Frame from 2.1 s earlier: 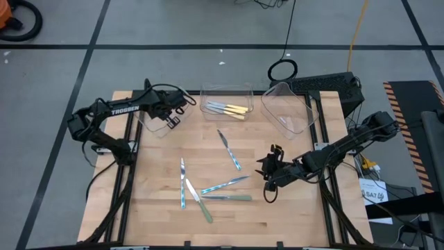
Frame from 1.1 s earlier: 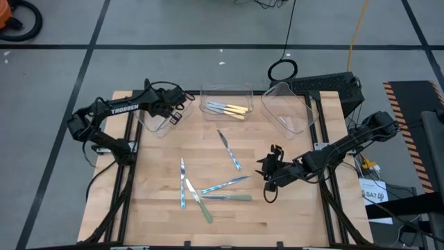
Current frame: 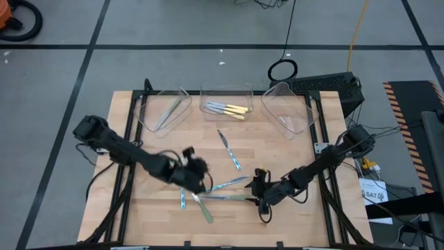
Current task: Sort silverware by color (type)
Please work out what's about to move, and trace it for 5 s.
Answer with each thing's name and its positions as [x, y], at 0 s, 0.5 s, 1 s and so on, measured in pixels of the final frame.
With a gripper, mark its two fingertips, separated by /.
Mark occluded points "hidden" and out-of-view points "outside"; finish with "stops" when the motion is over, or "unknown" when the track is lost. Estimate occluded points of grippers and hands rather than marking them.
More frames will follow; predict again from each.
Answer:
green-handled knife: [227, 197] [227, 199] [226, 201] [226, 202] [226, 203] [226, 205] [226, 206] [227, 205] [229, 205] [231, 206] [232, 202]
robot's left gripper: [209, 165]/[210, 169] [222, 192]/[222, 196] [217, 192]/[217, 195] [216, 192]/[216, 195] [210, 195]/[210, 198] [210, 195]/[210, 198] [211, 197]/[210, 201] [210, 198]/[209, 202] [213, 203]/[213, 206] [220, 207]/[219, 211] [234, 202]/[234, 206]
robot's right gripper: [245, 199]/[244, 188] [246, 201]/[245, 191] [247, 203]/[246, 193] [246, 206]/[245, 196] [247, 209]/[246, 199] [248, 211]/[246, 201] [248, 212]/[246, 200] [245, 214]/[243, 202] [248, 204]/[248, 199] [249, 202]/[248, 199] [248, 200]/[247, 198]

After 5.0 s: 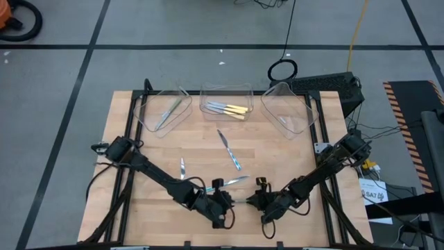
robot's left gripper: [234, 202]/[234, 206] [237, 197]/[238, 208] [236, 197]/[238, 207] [236, 201]/[236, 203] [236, 201]/[236, 203] [235, 201]/[235, 203] [237, 199]/[237, 205] [233, 197]/[233, 203] [238, 198]/[239, 205] [239, 194]/[240, 203] [238, 196]/[238, 198]

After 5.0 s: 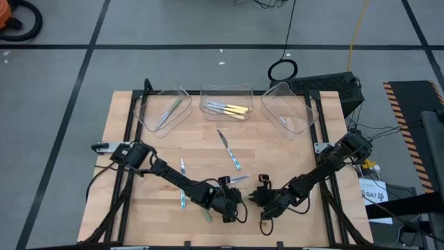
green-handled knife: [232, 199] [225, 185] hidden hidden hidden [169, 111] [171, 115] stops
robot's left gripper: [238, 196]/[238, 198] [228, 181]/[228, 182] [211, 154]/[211, 156] [183, 123]/[184, 124] [173, 104]/[175, 105] [170, 100]/[171, 101] [167, 105]/[168, 106] [167, 107]/[168, 108] stops
robot's right gripper: [249, 200]/[249, 197] [254, 196]/[254, 188] [256, 189]/[255, 181] [255, 183]/[253, 176] [245, 178]/[245, 171] [245, 179]/[244, 172] stops

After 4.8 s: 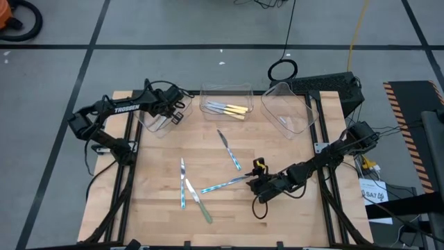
robot's left gripper: [167, 108]/[169, 110] [168, 106]/[172, 109] [176, 108]/[179, 111] [185, 123]/[189, 127] [198, 163]/[199, 168] [202, 184]/[203, 190] [198, 201]/[197, 208] [207, 199]/[206, 205] [218, 189]/[218, 196] [195, 192]/[194, 198] [197, 190]/[196, 196]
robot's right gripper: [246, 182]/[245, 175] [246, 182]/[245, 175] [246, 182]/[245, 175] [245, 182]/[244, 175] [242, 186]/[242, 178] [242, 198]/[243, 190] [239, 212]/[238, 204] [237, 218]/[236, 211] [235, 212]/[235, 204] [226, 216]/[227, 208] [222, 208]/[224, 200]

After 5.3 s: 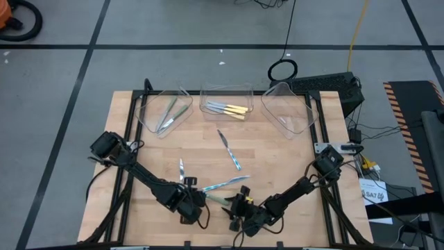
green-handled knife: [207, 196] [206, 198] [206, 199] [206, 200] [206, 200] [206, 200] [206, 200] [207, 201] [209, 201] [210, 199] [209, 181]
robot's left gripper: [199, 197]/[198, 203] [200, 196]/[199, 202] [204, 197]/[203, 203] [211, 200]/[210, 207] [212, 202]/[211, 208] [214, 200]/[214, 205] [212, 198]/[212, 205] [211, 201]/[211, 205] [213, 203]/[213, 205] [220, 205]/[220, 207] [220, 182]/[221, 184]
robot's right gripper: [222, 206]/[225, 198] [224, 201]/[225, 198] [225, 201]/[225, 199] [225, 202]/[225, 200] [223, 203]/[223, 201] [223, 203]/[223, 202] [223, 204]/[223, 202] [223, 205]/[223, 203] [224, 206]/[225, 202] [239, 205]/[240, 198] [248, 204]/[248, 196]

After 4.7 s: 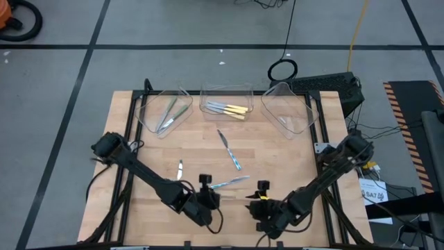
green-handled knife: [211, 197] [207, 170] [194, 134] [174, 111] [169, 112] [167, 113] [167, 115] stops
robot's left gripper: [220, 196]/[220, 198] [218, 166]/[218, 168] [202, 127]/[203, 129] [180, 102]/[182, 104] [170, 99]/[171, 100] [170, 99]/[171, 100] [168, 103]/[170, 104] [171, 101]/[173, 103] [177, 105]/[180, 107] [190, 122]/[192, 124] [202, 170]/[203, 174]
robot's right gripper: [246, 204]/[246, 196] [250, 203]/[250, 195] [251, 199]/[251, 191] [251, 194]/[251, 187] [250, 189]/[250, 182] [250, 189]/[250, 182] [250, 189]/[249, 182] [249, 189]/[249, 183] [250, 189]/[249, 183] [248, 190]/[248, 183] [244, 192]/[245, 184]

